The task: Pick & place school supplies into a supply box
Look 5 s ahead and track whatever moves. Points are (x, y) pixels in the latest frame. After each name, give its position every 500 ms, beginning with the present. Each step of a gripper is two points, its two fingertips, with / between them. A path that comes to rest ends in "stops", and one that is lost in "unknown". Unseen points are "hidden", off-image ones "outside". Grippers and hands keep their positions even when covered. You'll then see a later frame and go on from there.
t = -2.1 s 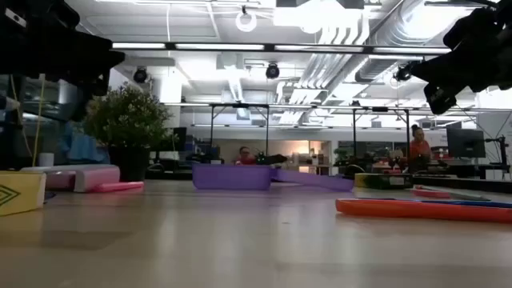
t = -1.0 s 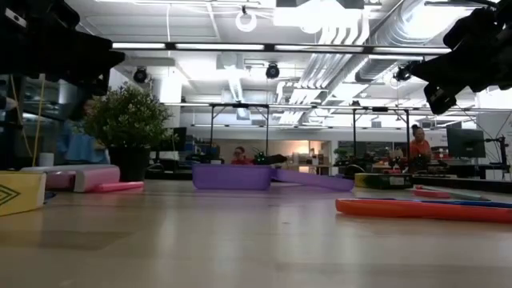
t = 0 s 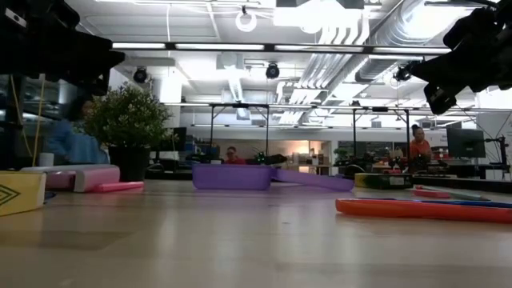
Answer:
robot's left gripper: (121, 40)/(110, 28) (121, 40)/(110, 28) (121, 40)/(110, 28) (121, 40)/(110, 28) (121, 36)/(110, 25) (123, 8)/outside (128, 3)/outside outside outside outside outside
robot's right gripper: (412, 75)/(412, 75) (412, 75)/(412, 75) (412, 75)/(412, 75) (404, 35)/(404, 35) outside (405, 16)/(405, 16) (405, 16)/(405, 16) outside outside (397, 74)/(404, 79) (426, 146)/(453, 148)

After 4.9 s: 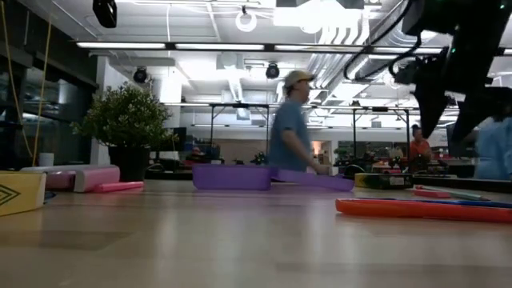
light green pencil: (450, 193) (450, 193) (450, 193) (450, 193) (453, 179) (448, 114) (341, 18) (341, 17) (323, 22) (249, 67) (252, 147)
robot's right gripper: (427, 139)/(454, 143) (416, 170)/(440, 169) (420, 189)/(436, 187) (419, 192)/(427, 191) (426, 189)/(427, 189) (395, 115)/(395, 115) outside outside outside (244, 57)/(244, 57) (250, 141)/(250, 141)

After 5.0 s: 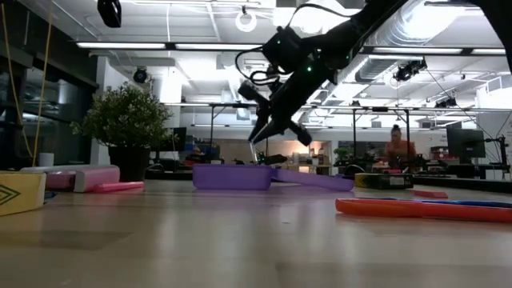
light green pencil: (252, 147) (255, 151) (259, 155) (262, 161) (259, 174) (258, 178) (257, 183) hidden hidden hidden hidden
purple supply box with hinged lid: (268, 178) (268, 178) (268, 178) (272, 178) (280, 178) (282, 178) stops
robot's right gripper: (250, 141)/(250, 141) (252, 142)/(252, 142) (258, 147)/(258, 147) (258, 149)/(259, 150) (256, 166)/(257, 166) (258, 167)/(258, 168) (253, 163)/(262, 168) (266, 108)/(274, 114) (329, 9)/(328, 23) outside/(345, 3) outside/(345, 3)

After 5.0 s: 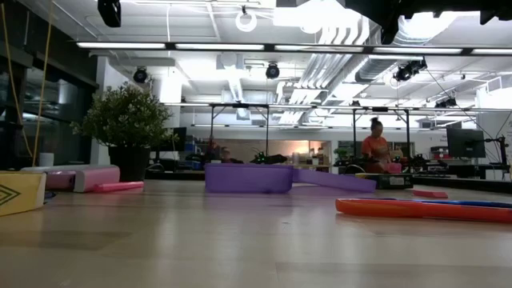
robot's left gripper: outside (176, 5)/outside (162, 81)/(171, 75) (137, 145)/(149, 146) (128, 167)/(139, 170) (128, 168)/(139, 170) (125, 168)/(137, 170) (117, 169)/(129, 171) (114, 173)/(127, 176) (119, 175)/(130, 176) (125, 175)/(127, 176)

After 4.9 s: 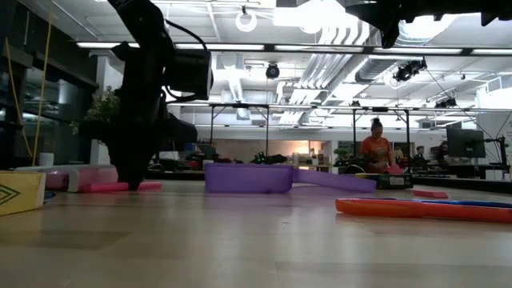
pink highlighter: (122, 186) (132, 162) (198, 31) hidden hidden hidden (246, 138) (247, 147) (248, 161) (249, 169) (250, 169)
robot's left gripper: (125, 175)/(127, 176) (135, 148)/(137, 148) (202, 15)/(203, 13) outside outside outside (255, 86)/(256, 85) (246, 151)/(248, 149) (247, 154)/(248, 153) stops
robot's right gripper: outside/(345, 10) outside/(346, 9) outside/(345, 8) outside outside outside outside outside outside outside outside/(346, 1)

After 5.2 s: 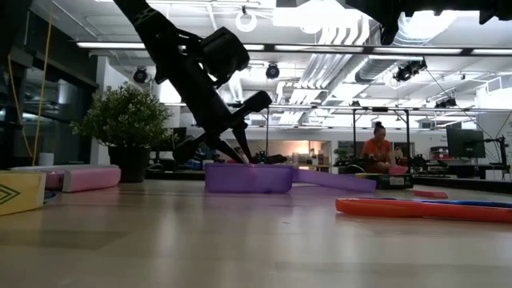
pink highlighter: (250, 169) (250, 170) (251, 180) hidden hidden hidden hidden hidden hidden hidden hidden
robot's left gripper: (248, 155)/(250, 154) (247, 156)/(250, 153) (246, 156)/(252, 152) (245, 141)/(250, 138) (231, 144)/(231, 144) (231, 166)/(231, 166) (249, 166)/(249, 166) (262, 133)/(262, 133) (273, 38)/(273, 38) outside outside

